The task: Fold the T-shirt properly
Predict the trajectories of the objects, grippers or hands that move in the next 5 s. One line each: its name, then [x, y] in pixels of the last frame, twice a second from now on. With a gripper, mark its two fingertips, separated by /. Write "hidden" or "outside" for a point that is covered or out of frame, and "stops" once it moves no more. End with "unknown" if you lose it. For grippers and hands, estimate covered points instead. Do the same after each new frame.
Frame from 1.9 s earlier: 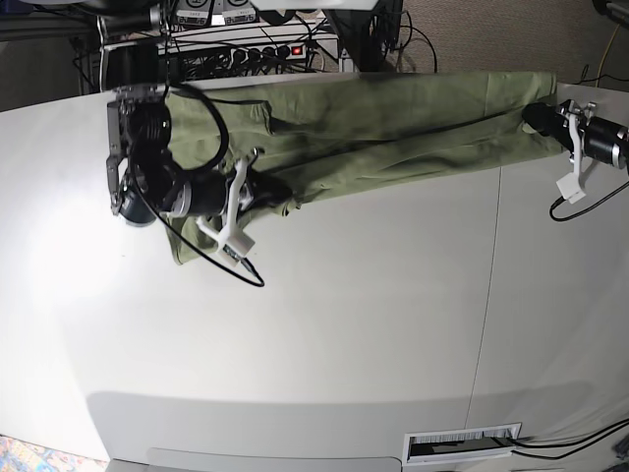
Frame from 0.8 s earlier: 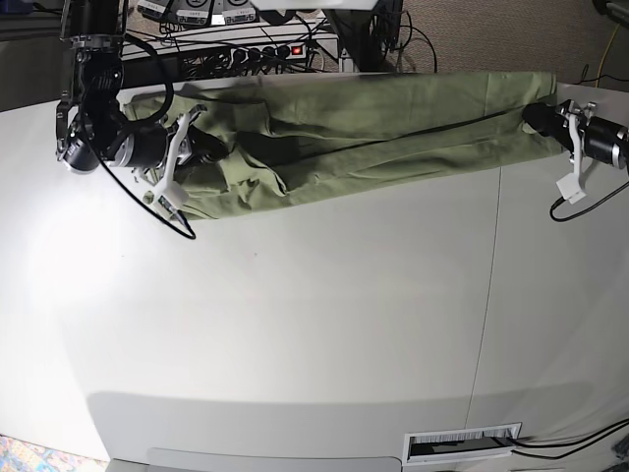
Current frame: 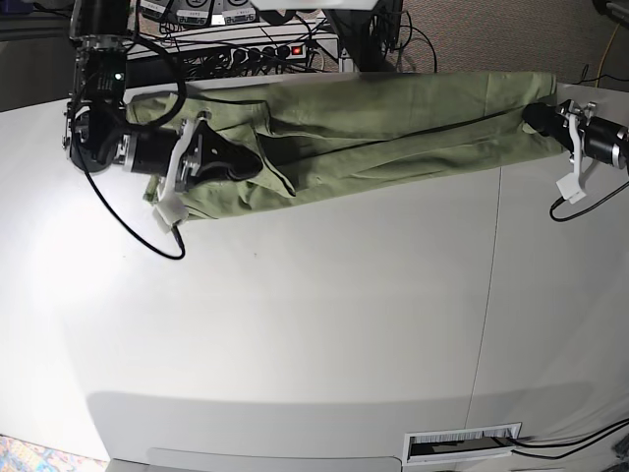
robot's left gripper: [529, 123]/[523, 117] [554, 163]/[542, 155] [591, 166]/[578, 160] [591, 141]/[578, 137] [570, 127]/[560, 127] [569, 126]/[558, 127] [576, 128]/[565, 129] [585, 127]/[574, 129] [569, 114]/[556, 110] [553, 118]/[539, 112] [559, 124]/[544, 119]
robot's right gripper: [257, 156]/[255, 159] [274, 151]/[272, 154] [325, 149]/[322, 153] [337, 151]/[335, 154] [338, 151]/[335, 155] [338, 151]/[335, 155] [410, 117]/[409, 121] [432, 122]/[430, 127] [422, 125]/[420, 130] [417, 134]/[416, 139] [414, 131]/[412, 135]

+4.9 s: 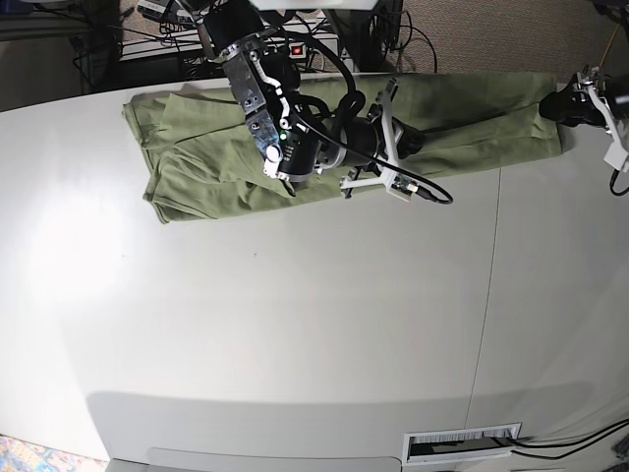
olive green T-shirt: [324, 141] [324, 141] [324, 141] [325, 142] [329, 146] [335, 153] [332, 154] [323, 158] [313, 162] [303, 164] [292, 164]
robot's left gripper: [555, 121]/[541, 116] [565, 126]/[550, 121] [553, 125]/[538, 121] [534, 128]/[522, 125] [543, 143]/[541, 142] [541, 170]/[539, 169] [540, 168]/[538, 167] [523, 177]/[521, 175] [475, 175]/[473, 172] [432, 180]/[430, 178] [380, 176]/[378, 173]
robot's right gripper: [414, 131]/[412, 135] [417, 130]/[415, 134] [420, 137]/[418, 141] [378, 164]/[375, 168] [295, 161]/[293, 164] [282, 144]/[281, 145] [254, 147]/[253, 147] [261, 152]/[261, 152] stops

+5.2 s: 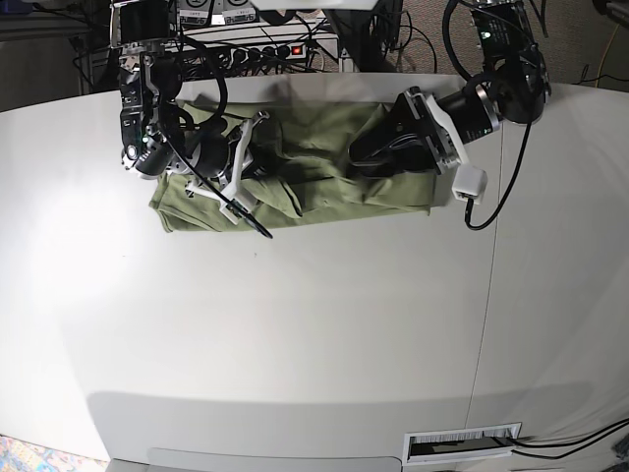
olive green T-shirt: [288, 164] [287, 160] [287, 164] [288, 172] [293, 176] [297, 175] [296, 173] [294, 170] stops
robot's left gripper: [365, 174]/[354, 161] [364, 161]/[355, 151] [339, 149]/[337, 147] [345, 195]/[343, 193] [375, 218]/[373, 217] [382, 236]/[379, 235] [422, 208]/[420, 207] [418, 203]/[417, 202] stops
robot's right gripper: [264, 152]/[264, 152] [264, 153]/[264, 154] [262, 152]/[262, 153] [262, 149]/[262, 150] [261, 147]/[260, 147] [261, 146]/[260, 147] [262, 145]/[262, 145] [207, 132]/[199, 138] [179, 114]/[161, 123] [186, 118]/[170, 124] [147, 134]/[131, 135]

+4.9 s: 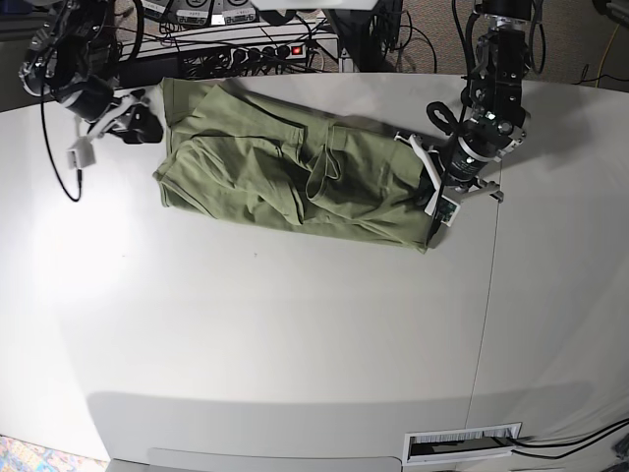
olive green T-shirt: [292, 168] [287, 167] [285, 166] [285, 166] [285, 166] [285, 166] [285, 166] [290, 167] [289, 162] [255, 163] [271, 171]
robot's left gripper: [417, 203]/[416, 202] [411, 200]/[409, 199] [410, 200]/[409, 199] [410, 200]/[409, 199] [410, 200]/[409, 199] [410, 200]/[409, 199] [410, 200]/[408, 199] [410, 200]/[408, 200] [402, 196]/[400, 195] [341, 164]/[340, 163] [301, 147]/[300, 145]
robot's right gripper: [160, 128]/[145, 130] [163, 140]/[147, 142] [168, 147]/[155, 146] [178, 155]/[168, 153] [162, 136]/[149, 137] [160, 129]/[146, 131] [179, 135]/[165, 137] [219, 140]/[207, 142] [217, 131]/[215, 131] [156, 157]/[154, 157] [223, 185]/[220, 186]

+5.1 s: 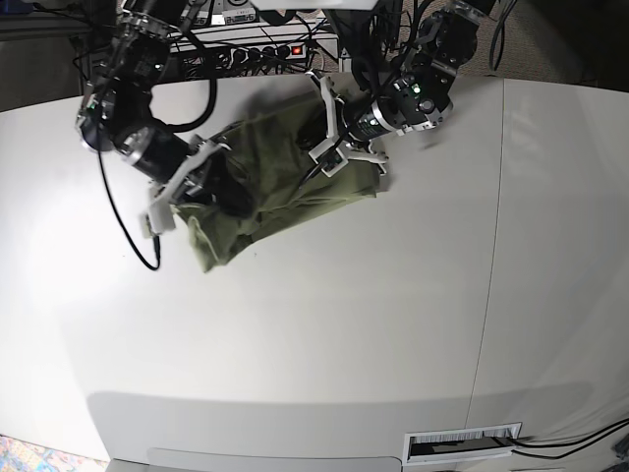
olive green T-shirt: [274, 172] [314, 187] [326, 184] [349, 177] [370, 169] [373, 171] [368, 173] [370, 175] [381, 175] [393, 177] [403, 175]
robot's left gripper: [301, 147]/[300, 145] [321, 156]/[320, 155] [374, 170]/[372, 169] [428, 165]/[426, 164] [465, 125]/[463, 124] [426, 128]/[424, 127] [415, 140]/[414, 139] [411, 159]/[410, 158] [411, 158]/[410, 157] [464, 168]/[462, 167] [498, 187]/[497, 186]
robot's right gripper: [246, 196]/[244, 197] [313, 197]/[311, 198] [310, 202]/[308, 203] [366, 191]/[364, 194] [367, 187]/[364, 189] [364, 195]/[362, 197] [375, 191]/[372, 194] [391, 176]/[389, 179] [417, 148]/[410, 159] [396, 174]/[390, 184] [369, 198]/[361, 207]

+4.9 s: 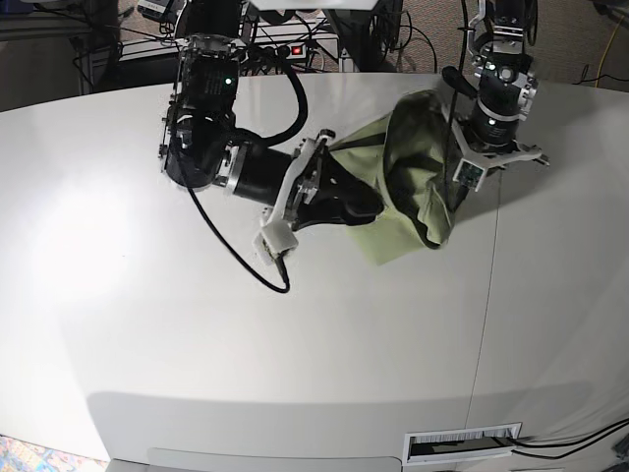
olive green T-shirt: [401, 175] [412, 175] [417, 175] [417, 175] [418, 177] [424, 190] [425, 199] [413, 217] [433, 221] [441, 222] [441, 222]
robot's left gripper: [474, 181]/[473, 180] [569, 184]/[567, 184] [479, 140]/[477, 140] [394, 126]/[392, 125] [342, 107]/[340, 106] [386, 143]/[384, 143] [467, 171]/[466, 170] [470, 216]/[468, 215] [500, 225]/[499, 224] [512, 206]/[511, 206] [527, 130]/[525, 130]
robot's right gripper: [380, 192]/[373, 201] [345, 232]/[344, 232] [358, 234]/[358, 234] [376, 271]/[375, 271] [404, 242]/[404, 243] [374, 222]/[373, 223] [368, 208]/[368, 209] [371, 199]/[371, 199] [335, 218]/[334, 218] [312, 177]/[312, 177] [287, 137]/[287, 137]

